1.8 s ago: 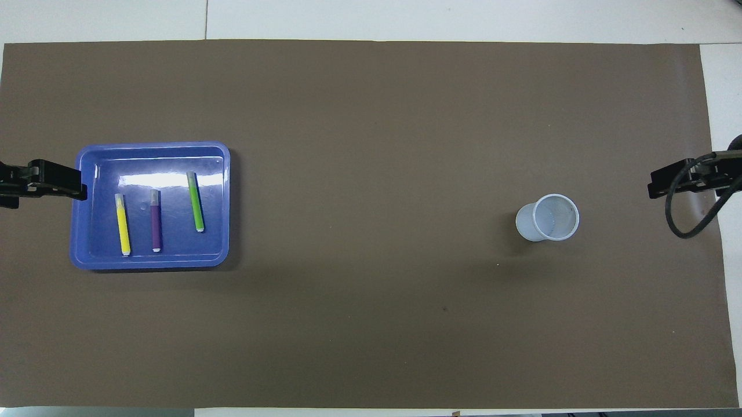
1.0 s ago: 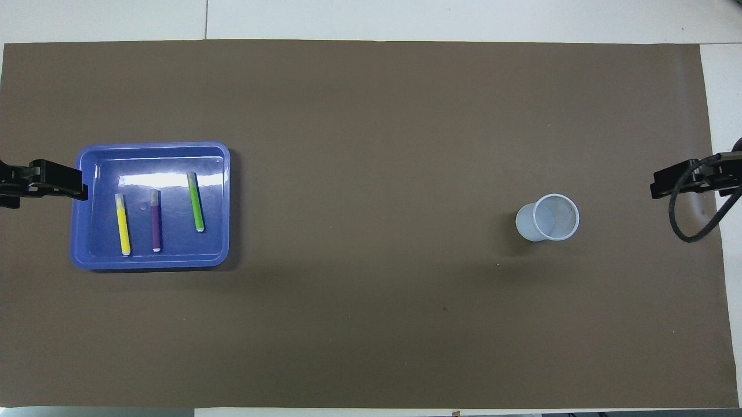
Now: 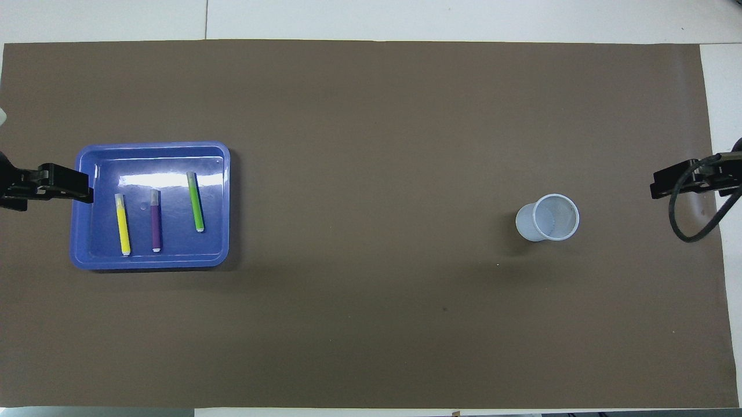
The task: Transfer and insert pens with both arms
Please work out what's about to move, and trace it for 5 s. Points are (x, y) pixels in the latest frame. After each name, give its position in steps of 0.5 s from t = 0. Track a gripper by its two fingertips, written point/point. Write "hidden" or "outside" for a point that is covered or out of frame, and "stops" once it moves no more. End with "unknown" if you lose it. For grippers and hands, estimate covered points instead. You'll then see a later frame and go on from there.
yellow pen: (123, 225) (123, 225) (123, 225) (123, 225) (123, 225) (123, 225) (122, 222) (123, 216) (164, 205) (231, 202) (318, 211)
robot's left gripper: (86, 195)/(23, 203) (84, 203)/(27, 208) (110, 213)/(63, 219) (126, 211)/(85, 218) (130, 213)/(97, 218) (131, 216)/(106, 220) (124, 216)/(116, 217) (124, 207)/(117, 209) (158, 183)/(150, 188) (229, 189)/(224, 199) (320, 203)/(317, 214)
robot's right gripper: (720, 188)/(656, 191) (720, 188)/(656, 191) (720, 188)/(656, 191) (720, 188)/(656, 191) (721, 189)/(657, 191) (722, 189)/(658, 191) (725, 189)/(660, 191) (734, 190)/(670, 191) (728, 187)/(665, 191) (703, 197)/(641, 204) (647, 217)/(596, 216)

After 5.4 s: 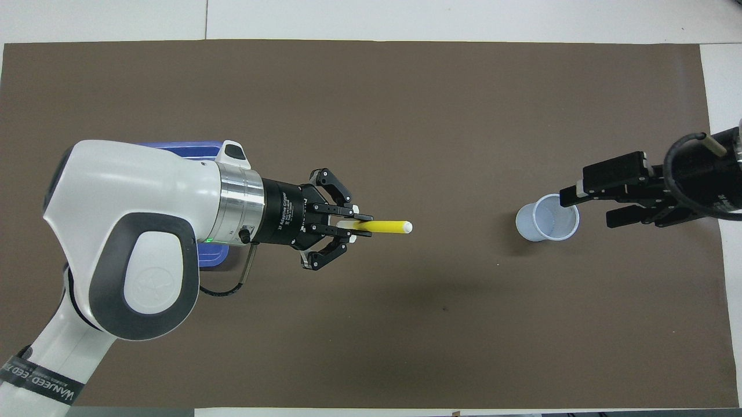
yellow pen: (376, 226) (394, 226) (409, 229) (413, 229) (415, 228) (415, 228) (415, 228) (415, 228) (415, 228) (426, 225) (483, 208)
robot's left gripper: (368, 218)/(367, 230) (386, 219)/(386, 231) (404, 224)/(405, 236) (405, 221)/(405, 233) (406, 221)/(407, 233) (406, 221)/(407, 233) (406, 221)/(407, 233) (407, 221)/(407, 233) (406, 220)/(407, 232) (405, 215)/(407, 236) (373, 175)/(379, 237)
robot's right gripper: (605, 219)/(562, 200) (512, 210)/(470, 181) (480, 218)/(439, 190) (476, 229)/(436, 204) (464, 234)/(427, 213) (457, 236)/(426, 219) (448, 238)/(425, 226) (448, 227)/(427, 215) (440, 224)/(432, 219) (441, 224)/(432, 219) (502, 202)/(492, 200)

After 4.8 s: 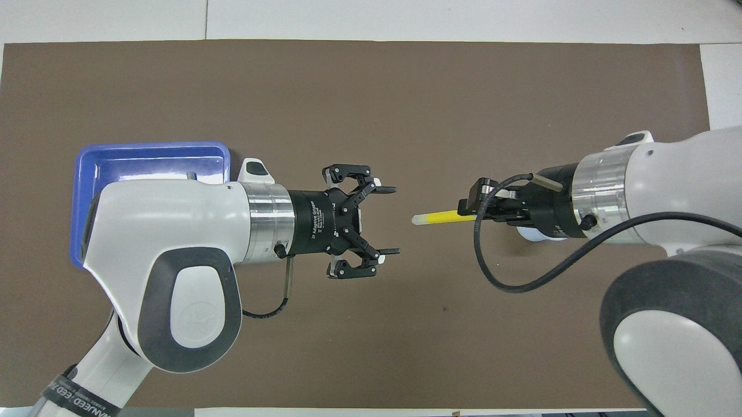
yellow pen: (450, 217) (546, 193) (572, 204) (573, 212) (568, 219) (559, 223) (555, 226) stops
robot's left gripper: (392, 191)/(396, 245) (354, 175)/(351, 235) (297, 205)/(268, 251) (229, 219)/(183, 232) (195, 219)/(149, 218) (189, 209)/(145, 207) (177, 195)/(135, 195) (173, 200)/(135, 200) (170, 207)/(138, 210) (158, 209)/(151, 210) (157, 205)/(150, 207)
robot's right gripper: (470, 212)/(460, 209) (567, 183)/(557, 185) (594, 190)/(585, 193) (586, 203)/(577, 206) (580, 208)/(571, 211) (572, 212)/(564, 214) (571, 216)/(563, 219) (571, 217)/(563, 220) (577, 217)/(557, 224) (582, 201)/(561, 208) (530, 188)/(510, 188)

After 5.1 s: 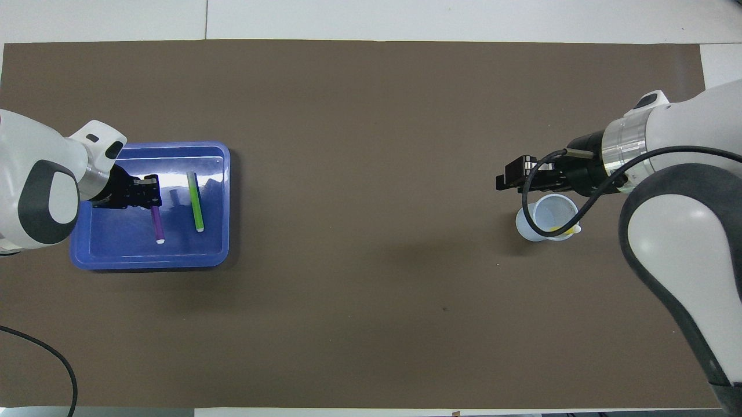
purple pen: (155, 212) (204, 198) (282, 202) (334, 213) (340, 216) (340, 210) (340, 210) (340, 209) (340, 208) (348, 207) (413, 204)
robot's left gripper: (157, 201)/(150, 203) (203, 185)/(196, 192) (282, 193)/(278, 203) (331, 208)/(330, 218) (330, 212)/(330, 222) (331, 206)/(331, 216) (332, 205)/(333, 215) (331, 204)/(332, 214) (330, 202)/(331, 212) (331, 200)/(332, 215) (319, 177)/(326, 235)
robot's right gripper: (518, 187)/(499, 184) (459, 197)/(437, 186) (423, 186)/(404, 169) (385, 198)/(365, 179) (387, 200)/(366, 183) (376, 210)/(355, 194) (369, 212)/(352, 200) (372, 205)/(356, 192) (369, 201)/(362, 196) (373, 202)/(365, 197) (437, 198)/(428, 196)

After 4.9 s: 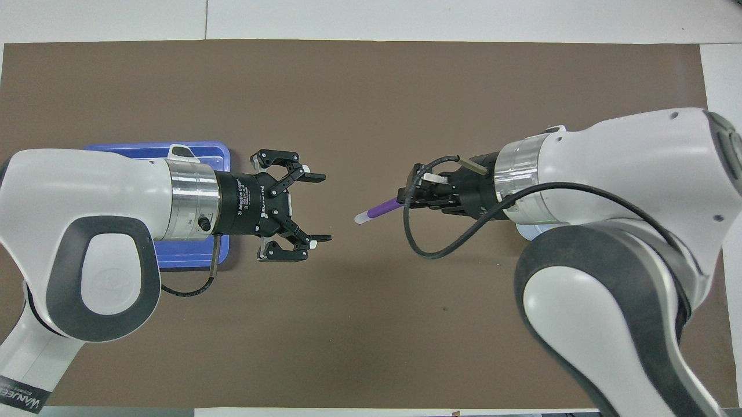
purple pen: (387, 206) (512, 193) (551, 195) (554, 205) (551, 212) (549, 217) (547, 218) (545, 220) (546, 223) (544, 220) (541, 216)
robot's left gripper: (322, 180)/(327, 232) (304, 169)/(306, 228) (271, 182)/(258, 231) (225, 189)/(196, 223) (193, 200)/(152, 214) (196, 191)/(157, 199) (205, 185)/(173, 190) (201, 187)/(183, 190) (196, 188)/(189, 189) (195, 186)/(188, 187) (188, 182)/(180, 183)
robot's right gripper: (410, 201)/(402, 197) (522, 185)/(513, 187) (569, 184)/(560, 188) (570, 192)/(561, 197) (566, 202)/(557, 206) (565, 209)/(557, 213) (560, 205)/(552, 209) (558, 211)/(550, 215) (559, 216)/(551, 220) (559, 217)/(551, 220) (572, 210)/(539, 224)

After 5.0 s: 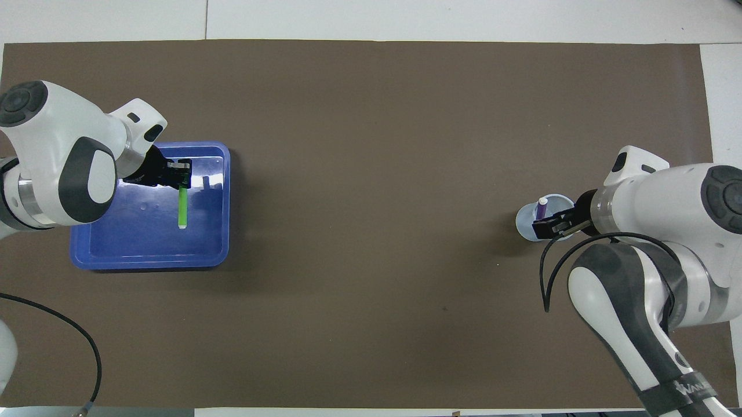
green pen: (182, 197) (182, 203) (210, 200) (260, 192) (306, 199) (332, 211) (341, 214) (341, 213) (343, 213) (364, 213) (427, 209)
robot's left gripper: (187, 182)/(180, 183) (179, 186)/(171, 188) (209, 185)/(203, 192) (257, 183)/(254, 193) (311, 195)/(309, 205) (319, 206)/(318, 216) (330, 210)/(330, 221) (331, 208)/(331, 219) (330, 207)/(330, 218) (333, 205)/(333, 221) (323, 177)/(325, 238)
robot's right gripper: (574, 209)/(539, 224) (587, 196)/(543, 215) (528, 193)/(481, 195) (460, 210)/(419, 182) (412, 216)/(371, 179) (395, 217)/(355, 182) (380, 216)/(346, 187) (375, 216)/(346, 192) (366, 206)/(358, 199) (373, 206)/(364, 200) (482, 196)/(473, 197)

